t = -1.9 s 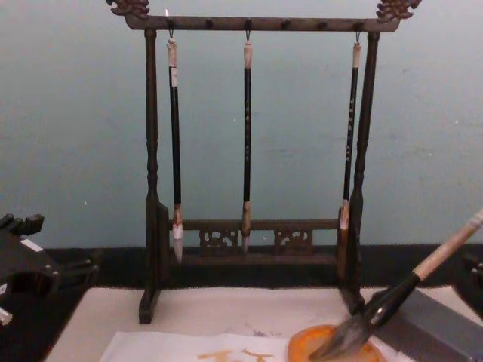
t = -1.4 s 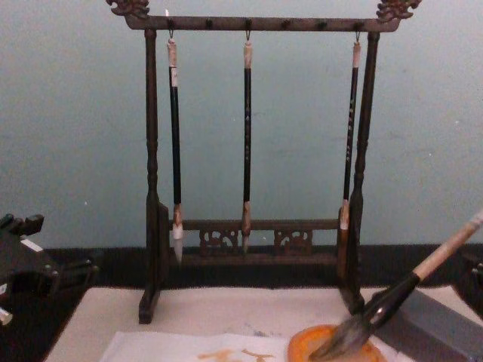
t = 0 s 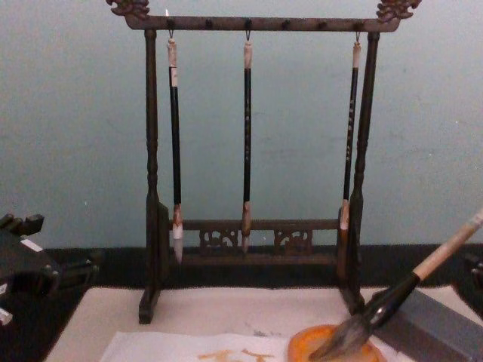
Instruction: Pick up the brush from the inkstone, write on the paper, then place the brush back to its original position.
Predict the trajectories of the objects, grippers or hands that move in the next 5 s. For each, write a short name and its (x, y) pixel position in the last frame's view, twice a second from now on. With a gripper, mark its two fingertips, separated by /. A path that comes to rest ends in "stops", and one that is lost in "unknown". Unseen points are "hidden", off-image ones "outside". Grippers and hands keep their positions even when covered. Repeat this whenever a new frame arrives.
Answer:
robot's right gripper: (468, 256)/outside (468, 256)/outside (468, 256)/outside (470, 251)/outside (461, 240)/outside (453, 226)/outside (436, 219)/(475, 257) (428, 219)/(465, 258) (427, 221)/(463, 260) (429, 224)/(459, 256) (439, 233)/(452, 247)

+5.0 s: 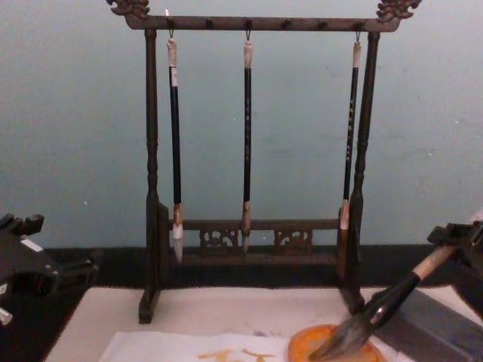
large calligraphy brush with wooden handle: (402, 288) (403, 287) (402, 273) (391, 227) (357, 186) (315, 194) (298, 216) (292, 228) (286, 239) (283, 248) (284, 252)
robot's right gripper: (439, 233)/(452, 247) (443, 237)/(450, 244) (441, 222)/(447, 229) (433, 163)/(440, 170) (387, 110)/(396, 113) (329, 122)/(338, 122) (303, 145)/(313, 143) (289, 160)/(299, 157) (281, 172)/(290, 168) (277, 180)/(287, 175) (277, 184)/(287, 179)

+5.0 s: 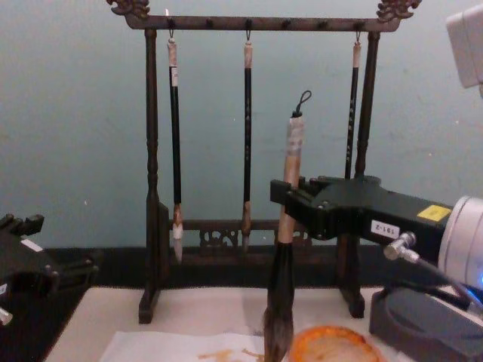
large calligraphy brush with wooden handle: (284, 252) (291, 256) (296, 236) (324, 195) (376, 177) (407, 204) (416, 245) (415, 270) (413, 277) (411, 285) (409, 291)
robot's right gripper: (277, 184)/(287, 179) (282, 188)/(292, 183) (287, 173)/(296, 169) (331, 119)/(340, 119) (424, 106)/(431, 113) (451, 159)/(455, 168) (459, 207)/(463, 218) (457, 235)/(460, 245) (453, 244)/(456, 254) (453, 251)/(457, 261) (452, 252)/(457, 262)

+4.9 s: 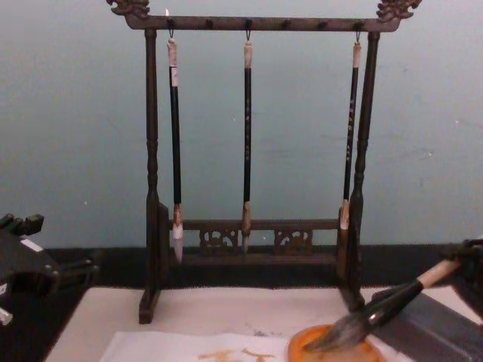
robot's right gripper: (452, 252)/(457, 262) (453, 253)/(457, 262) (450, 249)/(457, 265) (444, 237)/(461, 276) (443, 231)/(465, 283) (451, 230)/(476, 282) (470, 233)/outside (448, 205)/outside (418, 218)/(480, 218) (402, 247)/(465, 231) (397, 258)/(459, 238)

